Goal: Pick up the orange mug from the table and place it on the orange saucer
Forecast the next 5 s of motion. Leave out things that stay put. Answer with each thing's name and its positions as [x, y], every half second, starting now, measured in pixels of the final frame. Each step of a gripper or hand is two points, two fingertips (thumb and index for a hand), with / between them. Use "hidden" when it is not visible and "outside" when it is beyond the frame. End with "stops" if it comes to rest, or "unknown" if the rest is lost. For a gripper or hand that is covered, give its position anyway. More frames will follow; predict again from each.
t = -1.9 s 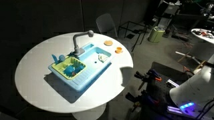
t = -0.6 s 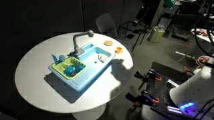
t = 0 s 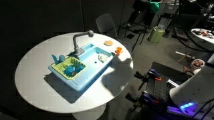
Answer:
operator's hand: [197, 63]/[195, 65] [198, 66]/[195, 67] [197, 68]/[195, 70] [193, 70]/[191, 72] [189, 71]/[187, 73] outside outside outside outside outside outside
gripper: [131, 26]/[127, 29] [127, 30]/[123, 33] [127, 35]/[123, 38] [128, 38]/[124, 41] [126, 40]/[122, 43] [124, 44]/[120, 47] [125, 46]/[121, 49] [128, 46]/[124, 50] [128, 46]/[125, 50] [126, 45]/[124, 50] [125, 46]/[124, 51]

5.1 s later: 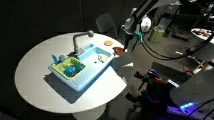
orange mug: [119, 50] [119, 50] [119, 50] [119, 50] [119, 50] [119, 50] [119, 49] [117, 46] [116, 40] [116, 35] [116, 32]
operator's hand: outside outside outside outside outside outside outside [197, 70]/[195, 71] [195, 68]/[193, 70] [190, 67]/[188, 69] [186, 67]/[185, 69]
gripper: [125, 46]/[124, 51] [123, 48]/[123, 53] [123, 48]/[123, 53] [124, 49]/[123, 53] [124, 48]/[123, 52] [123, 50]/[123, 51] [123, 50]/[123, 51] [121, 48]/[121, 49] [120, 42]/[120, 42] [120, 37]/[120, 37] [121, 34]/[120, 35]

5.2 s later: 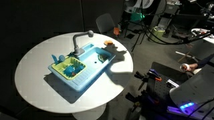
orange mug: [117, 31] [116, 31] [116, 32] [114, 34] [112, 35] [110, 37] [110, 39] [109, 41] stops
gripper: [121, 33]/[120, 34] [121, 33]/[120, 33] [120, 33]/[119, 34] [119, 36]/[118, 36] [116, 36]/[115, 37] [114, 38]/[113, 39] [114, 40]/[113, 41] [113, 41]/[112, 42] [113, 41]/[112, 42] [113, 41]/[112, 42] [114, 40]/[110, 42]

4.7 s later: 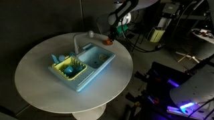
operator's hand: outside outside [189, 68]/[187, 71] [193, 64]/[192, 66] [199, 59]/[197, 62] [205, 58]/[203, 61] outside outside outside outside outside
gripper: [113, 41]/[111, 42] [115, 39]/[110, 42] [115, 36]/[109, 39] [118, 30]/[112, 33] [126, 25]/[120, 27] [133, 24]/[127, 26] [137, 24]/[131, 27] [136, 26]/[131, 29] [137, 24]/[133, 29] stops

